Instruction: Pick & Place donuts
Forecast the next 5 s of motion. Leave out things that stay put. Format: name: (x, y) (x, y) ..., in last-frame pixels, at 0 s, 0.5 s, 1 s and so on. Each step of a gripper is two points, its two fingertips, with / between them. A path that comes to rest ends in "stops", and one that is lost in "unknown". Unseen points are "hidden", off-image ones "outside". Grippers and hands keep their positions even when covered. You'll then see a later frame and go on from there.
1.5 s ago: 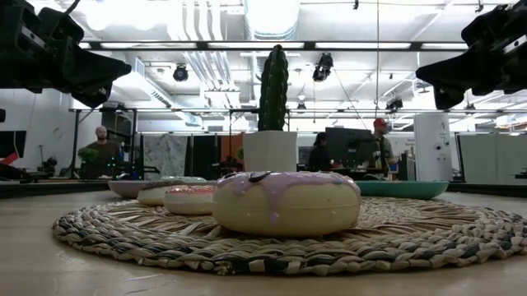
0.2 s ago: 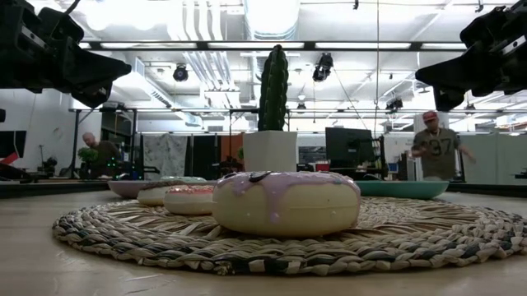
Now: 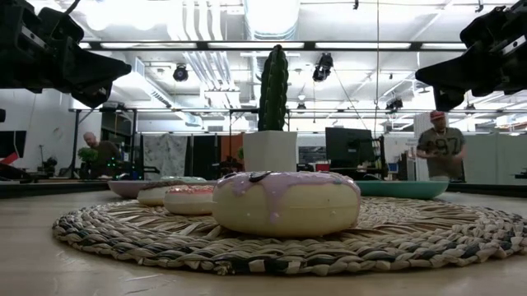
robot's left gripper: (128, 77)/(128, 77) (128, 77)/(128, 77) (121, 4)/(121, 4) outside outside outside outside outside outside (271, 4)/outside (275, 39)/(274, 27)

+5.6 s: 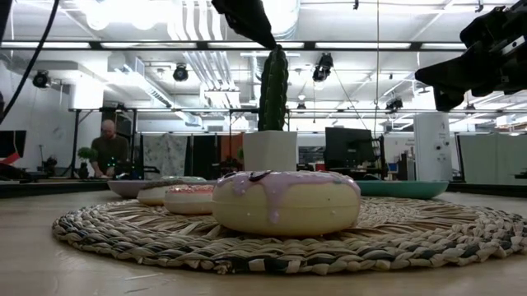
robot's left gripper: (276, 45)/(272, 35) (282, 78)/(279, 67) (279, 102)/(285, 88) (274, 109)/(286, 95) (267, 115)/(279, 102) (261, 145)/(276, 135) (276, 150)/(292, 139) (275, 150)/(292, 138) (271, 152)/(292, 136) (258, 141)/(276, 125) (264, 150)/(285, 139)

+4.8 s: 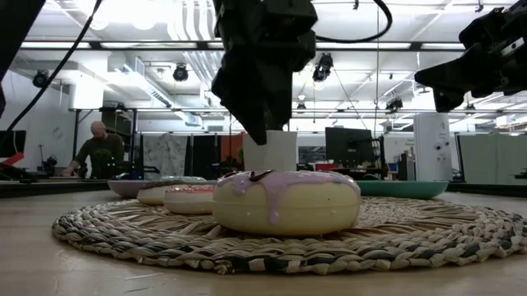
robot's left gripper: (266, 143)/(286, 130) (260, 170)/(281, 165) (259, 184)/(280, 183) (262, 188)/(283, 188) (263, 187)/(286, 186) (258, 193)/(281, 193) (263, 194)/(285, 193) (264, 194)/(286, 192) (268, 194)/(284, 192) (272, 194)/(284, 192) (277, 193)/(289, 191)

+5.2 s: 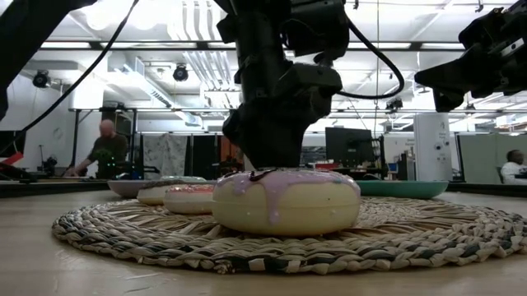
chocolate-drizzled donut: (291, 182) (287, 170) (276, 150) (231, 146) (189, 145) (157, 150) (135, 158) (129, 165) (134, 171) (138, 173) (142, 174)
robot's left gripper: (279, 191)/(291, 188) (275, 178)/(286, 174) (265, 159)/(275, 155) (231, 151)/(240, 148) (178, 148)/(184, 146) (152, 149)/(159, 149) (129, 158)/(136, 159) (120, 167)/(128, 168) (128, 172)/(136, 173) (140, 175)/(148, 176) (135, 176)/(143, 177)

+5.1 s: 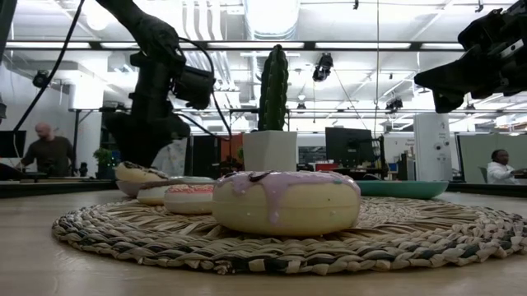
chocolate-drizzled donut: (142, 174) (142, 172) (143, 168) (140, 165) (141, 163) (153, 170) (162, 175) (166, 177) stops
robot's left gripper: (132, 175)/(141, 177) (134, 174)/(142, 175) (135, 169)/(143, 169) (129, 164)/(137, 166) (133, 158)/(141, 161) (148, 164)/(157, 166) (156, 167)/(164, 170) (159, 168)/(167, 171) (159, 169)/(167, 172) (164, 169)/(173, 171) (163, 171)/(171, 173)

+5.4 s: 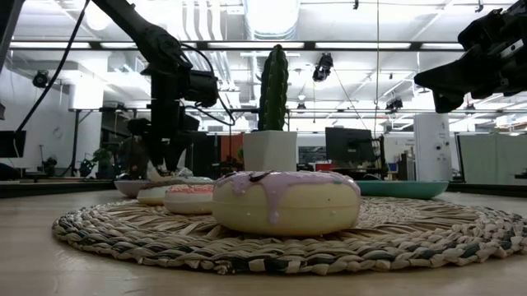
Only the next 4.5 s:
robot's left gripper: (163, 171)/(171, 173) (164, 171)/(172, 174) (163, 171)/(175, 174) (170, 161)/(182, 163) (181, 154)/(194, 154) (215, 128)/(226, 124) (224, 114)/(233, 108) (201, 87)/(200, 77) (197, 58)/(189, 40) (225, 44)/(211, 17)

